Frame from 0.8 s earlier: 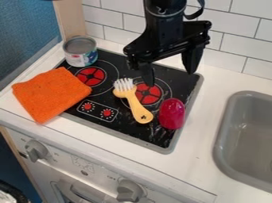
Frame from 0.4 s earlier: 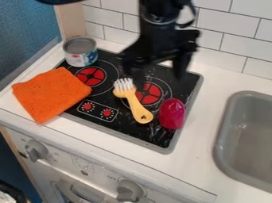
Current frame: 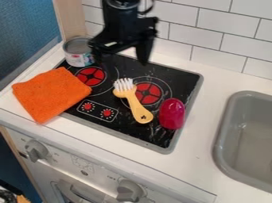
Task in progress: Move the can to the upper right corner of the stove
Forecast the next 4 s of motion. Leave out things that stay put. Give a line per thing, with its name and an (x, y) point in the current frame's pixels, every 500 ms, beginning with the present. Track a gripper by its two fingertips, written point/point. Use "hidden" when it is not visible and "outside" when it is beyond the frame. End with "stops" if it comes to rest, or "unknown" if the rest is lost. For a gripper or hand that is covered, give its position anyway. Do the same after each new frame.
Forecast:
white and blue can: (80, 51) (80, 51) (80, 51) (80, 51) (79, 48) (87, 51) (105, 58) (143, 68) (178, 78)
black robot gripper: (111, 78)/(144, 64) (75, 57)/(100, 43) (60, 48)/(81, 34) (58, 53)/(77, 39) (59, 54)/(77, 40) (70, 59)/(88, 44) (91, 66)/(109, 51) (128, 75)/(148, 61) (161, 85)/(186, 71)

